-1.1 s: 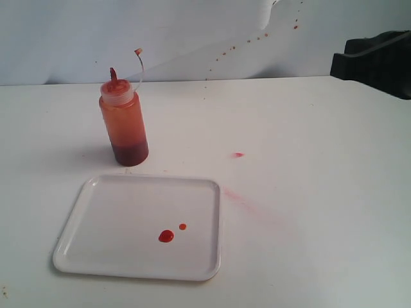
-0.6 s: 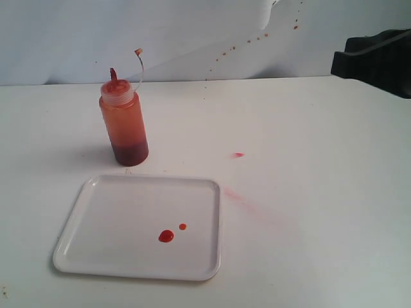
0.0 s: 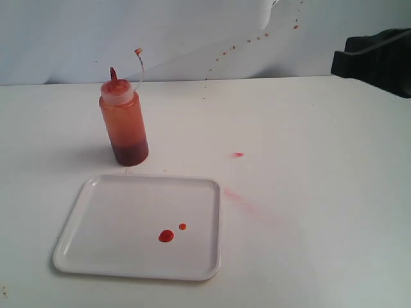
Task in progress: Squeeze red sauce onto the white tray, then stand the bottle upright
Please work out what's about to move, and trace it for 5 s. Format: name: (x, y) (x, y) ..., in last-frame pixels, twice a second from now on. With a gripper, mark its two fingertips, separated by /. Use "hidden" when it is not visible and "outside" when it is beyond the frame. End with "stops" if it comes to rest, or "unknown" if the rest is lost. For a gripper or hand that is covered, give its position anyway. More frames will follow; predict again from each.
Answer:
robot's right gripper: (351, 44)/(351, 44) (351, 44)/(351, 44) (351, 44)/(351, 44) (351, 44)/(351, 44) (351, 44)/(351, 44) (379, 23)/(379, 23) outside outside outside outside outside

